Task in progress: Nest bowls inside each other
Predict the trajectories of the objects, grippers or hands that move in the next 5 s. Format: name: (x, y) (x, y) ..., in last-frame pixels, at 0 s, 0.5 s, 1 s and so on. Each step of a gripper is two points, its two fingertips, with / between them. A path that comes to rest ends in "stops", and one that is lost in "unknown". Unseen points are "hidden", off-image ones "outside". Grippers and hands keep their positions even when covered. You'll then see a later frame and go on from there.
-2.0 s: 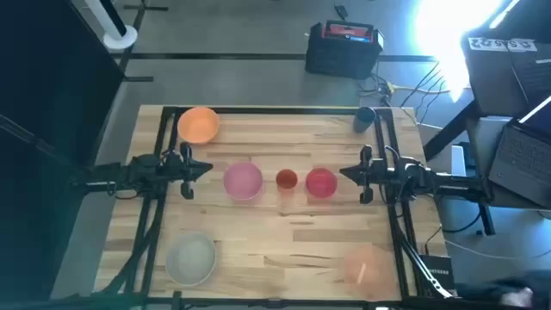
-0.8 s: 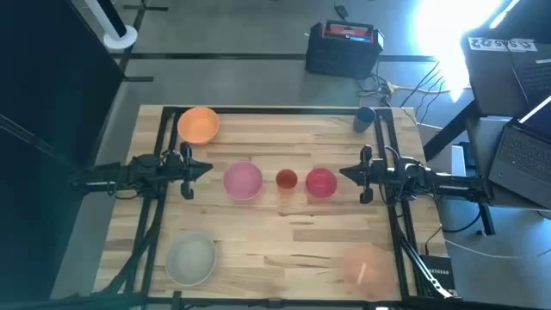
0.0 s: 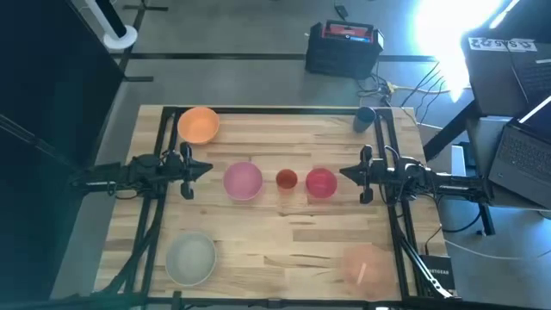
orange cup: (287, 181) (287, 181) (287, 181) (287, 181) (287, 181) (287, 180) (286, 177) (286, 175) (281, 160) (273, 144) (273, 151)
robot's left gripper: (213, 167)/(213, 167) (213, 167)/(213, 167) (212, 166)/(212, 166) (204, 151)/(204, 151) (263, 142)/(263, 143) (285, 156)/(287, 165) (284, 168)/(286, 176) (282, 166)/(283, 170) (282, 147)/(282, 147) (270, 134)/(270, 134) (274, 139)/(275, 143)

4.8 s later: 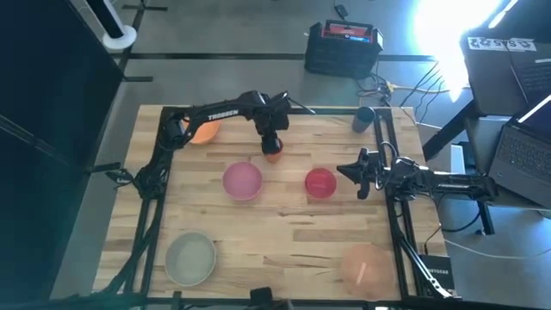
dark blue cup: (363, 120) (363, 120) (363, 120) (363, 120) (361, 120) (349, 122) (339, 123) hidden hidden hidden (275, 146)
robot's left gripper: (273, 139)/(273, 141) (278, 130)/(279, 136) (268, 111)/(269, 118) (235, 93)/(237, 101) (226, 87)/(228, 95) (226, 86)/(229, 94) (225, 88)/(228, 96) (225, 91)/(228, 98) (225, 91)/(228, 98) (225, 91)/(228, 98) (230, 111)/(231, 118)
robot's right gripper: (337, 169)/(337, 169) (338, 169)/(338, 169) (341, 133)/(344, 130) (348, 125)/(358, 117) (353, 128)/(361, 122) (354, 130)/(355, 130) (314, 129)/(314, 129) (277, 145)/(277, 145) (275, 151)/(275, 151) (274, 154)/(274, 152) (276, 151)/(277, 142)

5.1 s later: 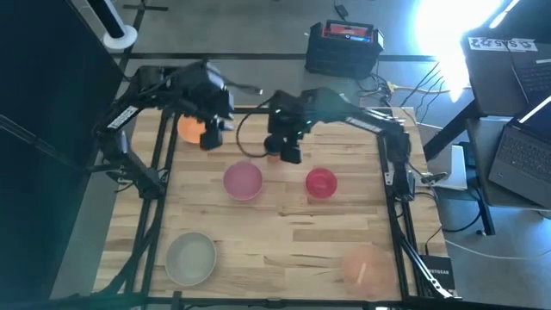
translucent peach bowl: (368, 271) (368, 271) (368, 271) (369, 272) (366, 271) (333, 242) (291, 213) (284, 194) (284, 190) stops
robot's left gripper: (230, 121)/(231, 129) (224, 158)/(224, 165) (225, 160)/(226, 167) (225, 159)/(226, 166) (226, 158)/(226, 165) (227, 157)/(228, 164) (227, 156)/(228, 164) (228, 156)/(228, 163) (228, 155)/(228, 163) (223, 158)/(223, 166) (219, 167)/(219, 174)
robot's right gripper: (279, 150)/(280, 140) (328, 180)/(325, 167) (362, 235)/(359, 224) (371, 255)/(369, 245) (368, 251)/(367, 248) (334, 220)/(334, 220) (292, 191)/(292, 191) (290, 173)/(290, 173) (290, 172)/(291, 168) (285, 173)/(286, 162) (258, 177)/(258, 165)

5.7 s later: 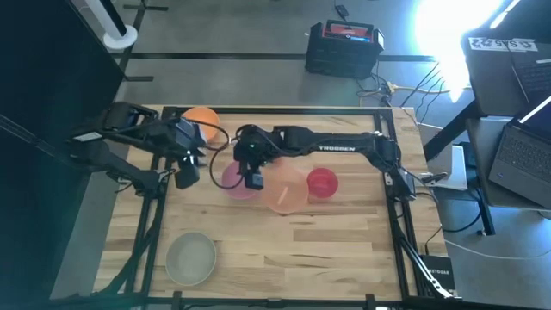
orange bowl: (198, 126) (198, 126) (198, 126) (198, 126) (198, 126) (214, 135) (266, 171) (273, 176) (281, 181) (287, 185) (286, 186)
robot's left gripper: (205, 156)/(207, 164) (194, 132)/(197, 138) (196, 135)/(201, 143) (203, 140)/(206, 147) (206, 143)/(206, 143) (220, 159)/(220, 159) (265, 198)/(265, 198) (281, 201)/(281, 201) (282, 200)/(282, 200) (283, 200)/(281, 206) (275, 198)/(273, 209)
robot's right gripper: (237, 174)/(237, 161) (251, 173)/(250, 160) (277, 136)/(279, 120) (310, 116)/(315, 100) (337, 119)/(345, 105) (380, 125)/(388, 114) (376, 142)/(383, 131) stops

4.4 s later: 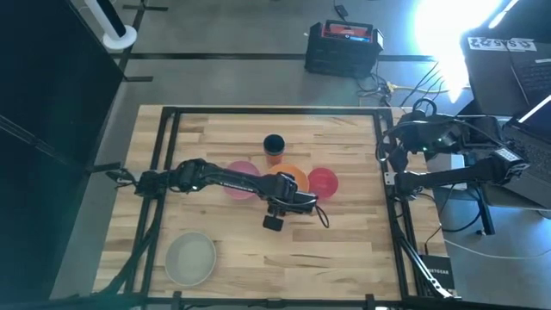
grey bowl: (191, 259) (191, 259) (191, 259) (192, 256) (193, 252) (226, 234) (259, 216) (285, 199) (288, 189) stops
robot's left gripper: (281, 201)/(279, 205) (283, 197)/(281, 207) (235, 235)/(231, 246) (195, 235)/(192, 245) (195, 229)/(192, 239) (200, 223)/(198, 233) (227, 224)/(227, 224) (273, 173)/(273, 173) (278, 168)/(278, 169) (260, 170)/(264, 178) (243, 186)/(243, 194)
robot's right gripper: (375, 145)/(382, 135) (376, 145)/(382, 135) (375, 148)/(381, 137) (371, 144)/(376, 133) (370, 144)/(376, 133) (366, 144)/(372, 133) (370, 148)/(376, 137) (368, 158)/(374, 148) (366, 161)/(371, 151) stops

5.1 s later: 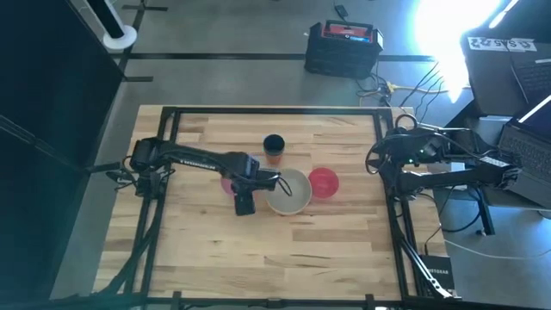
pink bowl: (241, 180) (242, 176) (243, 172) (266, 174) (283, 179) (286, 185) stops
small red bowl: (323, 183) (323, 183) (323, 183) (323, 183) (323, 183) (323, 183) (323, 183) (323, 183) (323, 183) (326, 172) (292, 179)
robot's left gripper: (243, 189)/(243, 197) (246, 192)/(247, 200) (242, 194)/(242, 194) (272, 192)/(272, 192) (287, 202)/(287, 202) (287, 205)/(287, 207) (272, 200)/(273, 208) (253, 174)/(254, 183) (242, 156)/(244, 165) (242, 156)/(244, 166) (243, 149)/(245, 158)
robot's right gripper: (365, 162)/(370, 152) (365, 162)/(369, 152) (364, 162)/(369, 152) (364, 160)/(369, 150) (364, 160)/(369, 150) (364, 161)/(369, 151) (350, 178)/(351, 166) (332, 197)/(330, 186) (327, 204)/(324, 194) (328, 194)/(328, 193) (288, 194)/(288, 194)

